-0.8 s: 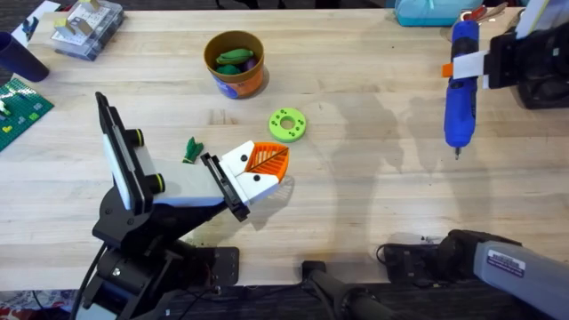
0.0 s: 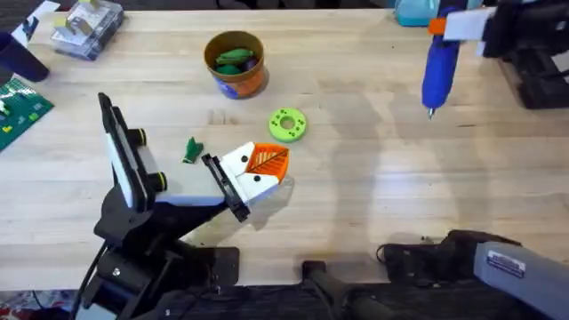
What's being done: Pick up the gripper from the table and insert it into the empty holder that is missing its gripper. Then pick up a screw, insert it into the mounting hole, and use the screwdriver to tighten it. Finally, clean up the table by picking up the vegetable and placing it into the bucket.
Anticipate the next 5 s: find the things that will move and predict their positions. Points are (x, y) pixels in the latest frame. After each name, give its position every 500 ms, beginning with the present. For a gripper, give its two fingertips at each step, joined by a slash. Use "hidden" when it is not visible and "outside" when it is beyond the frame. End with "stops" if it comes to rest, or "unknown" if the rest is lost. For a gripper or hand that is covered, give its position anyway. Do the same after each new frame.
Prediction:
blue electric screwdriver: (444, 48) (493, 31) (396, 27) (289, 40) (235, 66) (230, 69) (234, 65) (231, 67) (231, 66) (231, 67) (229, 70)
robot's right gripper: (437, 23)/(438, 23) outside (386, 12)/(387, 10) (254, 25)/(254, 22) (208, 66)/(208, 63) (208, 72)/(208, 69) (213, 64)/(214, 61) (211, 67)/(212, 65) (210, 67)/(211, 65) (209, 63)/(210, 61) (211, 69)/(211, 67)

